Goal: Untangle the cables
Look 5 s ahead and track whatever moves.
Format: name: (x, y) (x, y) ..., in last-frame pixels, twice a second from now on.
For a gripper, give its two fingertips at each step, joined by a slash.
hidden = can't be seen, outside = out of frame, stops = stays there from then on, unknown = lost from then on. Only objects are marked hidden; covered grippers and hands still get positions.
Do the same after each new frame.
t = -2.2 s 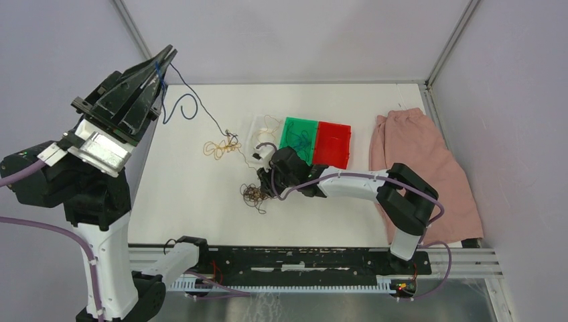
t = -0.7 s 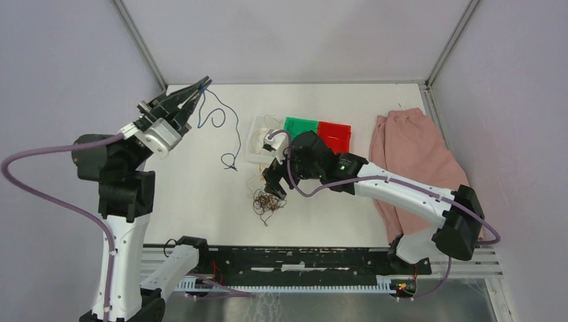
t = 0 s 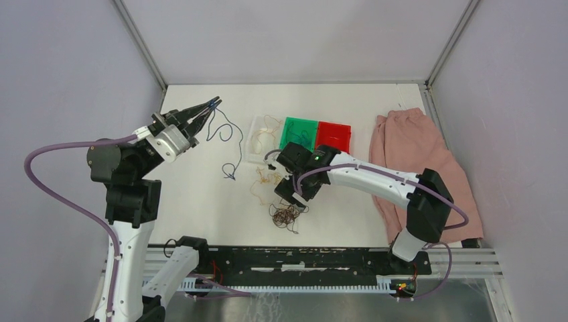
blue cable: (225, 139) (227, 135) (228, 142) (245, 137) (276, 125) (299, 125) (301, 138) (299, 144) stops
long yellow cable: (265, 183) (266, 183) (268, 186) (274, 197) (276, 199) stops
knotted yellow cable: (268, 179) (268, 179) (270, 182) (274, 193) (277, 195) stops
brown cable bundle: (286, 215) (287, 213) (290, 213) (293, 229) (299, 219) (304, 209) (308, 203) stops
robot's left gripper: (221, 97)/(221, 97) (221, 96)/(221, 96) (222, 109)/(222, 109) (243, 100)/(243, 100) (291, 94)/(291, 94) (295, 99)/(295, 99) (294, 108)/(298, 116) (281, 116)/(288, 138) (290, 160)/(291, 182) (276, 181)/(275, 199) (264, 189)/(263, 198)
robot's right gripper: (298, 208)/(313, 188) (321, 192)/(336, 171) (300, 173)/(320, 153) (292, 193)/(310, 169) (306, 175)/(328, 160) (309, 157)/(329, 148) (310, 153)/(329, 146) (308, 148)/(327, 143) (301, 146)/(318, 142) (302, 183)/(318, 179) (300, 182)/(314, 179)

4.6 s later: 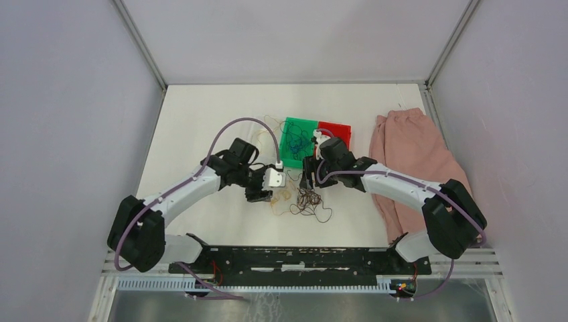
long yellow cable: (280, 198) (280, 198) (277, 183) (271, 167) (256, 145) (234, 105) (212, 65) (235, 113) (254, 141) (254, 142) (260, 139)
knotted yellow cable: (280, 195) (280, 195) (274, 179) (267, 160) (253, 129) (233, 80) (213, 32) (241, 86) (258, 116) (252, 117) (259, 121)
brown cable bundle: (309, 200) (309, 200) (309, 200) (308, 200) (305, 202) (300, 203) stops
robot's left gripper: (272, 186)/(271, 201) (263, 189)/(262, 196) (263, 175)/(263, 175) (256, 156)/(256, 156) (240, 124)/(240, 124) (214, 70)/(214, 70) (178, 25)/(178, 25) (216, 76)/(216, 76) (238, 107)/(238, 107) (237, 111)/(237, 111) (219, 97)/(219, 97)
robot's right gripper: (301, 185)/(316, 181) (299, 180)/(314, 176) (290, 172)/(305, 167) (266, 175)/(278, 162) (245, 177)/(254, 164) (248, 180)/(258, 170) (260, 189)/(272, 180) (269, 156)/(287, 137) (259, 145)/(276, 126) (235, 147)/(244, 134) (259, 151)/(259, 151)

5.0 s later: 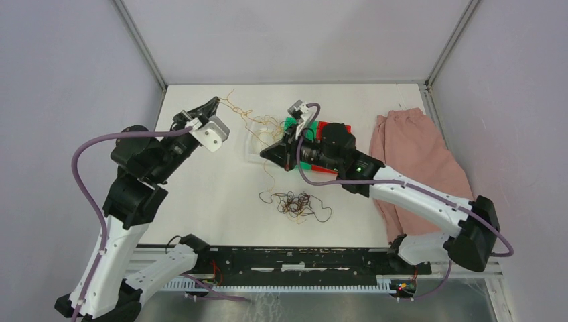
long yellow cable: (261, 139) (270, 127) (320, 161) (280, 143) (259, 158) (239, 175) (218, 191) (235, 189) (241, 181) (228, 173) (215, 172)
knotted yellow cable: (260, 122) (252, 101) (322, 143) (247, 122) (248, 138) (252, 154) (255, 170) (259, 166) (261, 164) (249, 147) (246, 152)
robot's left gripper: (219, 97)/(219, 97) (214, 87)/(214, 87) (155, 57)/(167, 63) (238, 117)/(250, 143) (255, 135)/(258, 157) (249, 156)/(249, 157) (250, 152)/(250, 152) (249, 143)/(249, 143) (255, 142)/(255, 142) (255, 144)/(255, 144) (252, 139)/(252, 139)
robot's right gripper: (261, 151)/(261, 151) (292, 137)/(292, 137) (318, 142)/(318, 142) (286, 127)/(286, 127) (254, 152)/(254, 152) (251, 159)/(251, 159) (243, 159)/(247, 146) (273, 144)/(279, 126) (248, 162)/(250, 138) (235, 146)/(237, 138) (239, 159)/(240, 154)

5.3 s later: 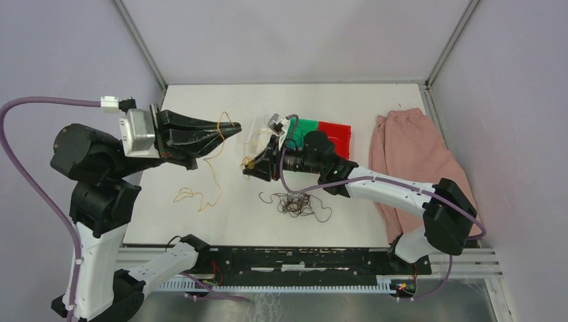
blue cable: (299, 144) (299, 144) (299, 144) (299, 144) (299, 144) (300, 144) (304, 148) (307, 152) (305, 152) (299, 151) (299, 151)
long yellow cable: (208, 172) (217, 164) (249, 144) (263, 134) (265, 131) (266, 130) (269, 135) (273, 141) (272, 143) (267, 144) (267, 145)
knotted yellow cable: (248, 163) (238, 192) (233, 206) stops
red plastic bin: (332, 148) (332, 148) (332, 148) (332, 148) (332, 148) (333, 148) (337, 150) (342, 153) (339, 153) (334, 151) (334, 151)
robot's left gripper: (243, 124)/(243, 124) (234, 112)/(234, 112) (256, 107)/(256, 107) (256, 97)/(256, 97) (253, 89)/(253, 89) (249, 87)/(249, 87) (249, 91)/(249, 91) (248, 96)/(248, 96) (260, 107)/(260, 107) (276, 117)/(276, 117) (277, 122)/(277, 122)
robot's right gripper: (244, 169)/(246, 165) (256, 176)/(260, 170) (291, 145)/(303, 142) (318, 135)/(329, 136) (288, 124)/(300, 124) (288, 129)/(291, 129) (293, 133)/(296, 133) (297, 137)/(300, 137) (292, 139)/(293, 139) (287, 137)/(288, 137) (287, 136)/(288, 136)

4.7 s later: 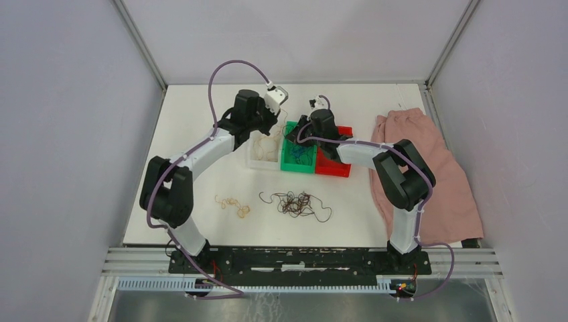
robot's left gripper: (277, 121)/(277, 121) (268, 130)/(268, 130) (268, 142)/(268, 143) (257, 122)/(270, 139) (234, 106)/(247, 121) (215, 118)/(228, 129) (224, 122)/(226, 123) (232, 114)/(232, 114) (264, 122)/(264, 122) (271, 140)/(271, 140) (263, 148)/(264, 148)

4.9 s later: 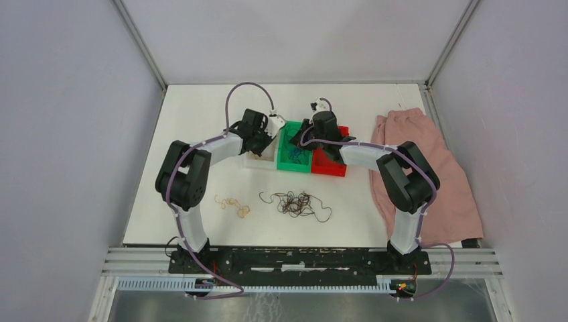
knotted yellow cable: (233, 206) (233, 206) (233, 206) (233, 206) (233, 206) (233, 206) (234, 204) (241, 190) (248, 174) (255, 158) (259, 149)
robot's left gripper: (264, 148)/(264, 148) (262, 121)/(273, 132) (256, 126)/(269, 138) (248, 122)/(263, 131) (217, 142)/(228, 150) (210, 169)/(220, 181) (179, 137)/(199, 146) (174, 126)/(196, 133) (170, 123)/(193, 130) (170, 124)/(193, 130) (174, 121)/(196, 127)
robot's right gripper: (291, 141)/(292, 141) (293, 139)/(293, 139) (294, 141)/(294, 141) (293, 141)/(297, 141) (293, 131)/(308, 131) (243, 183)/(256, 172) (231, 210)/(240, 198) (245, 201)/(245, 201) (254, 148)/(254, 148) (260, 131)/(263, 130) (269, 141)/(286, 134)

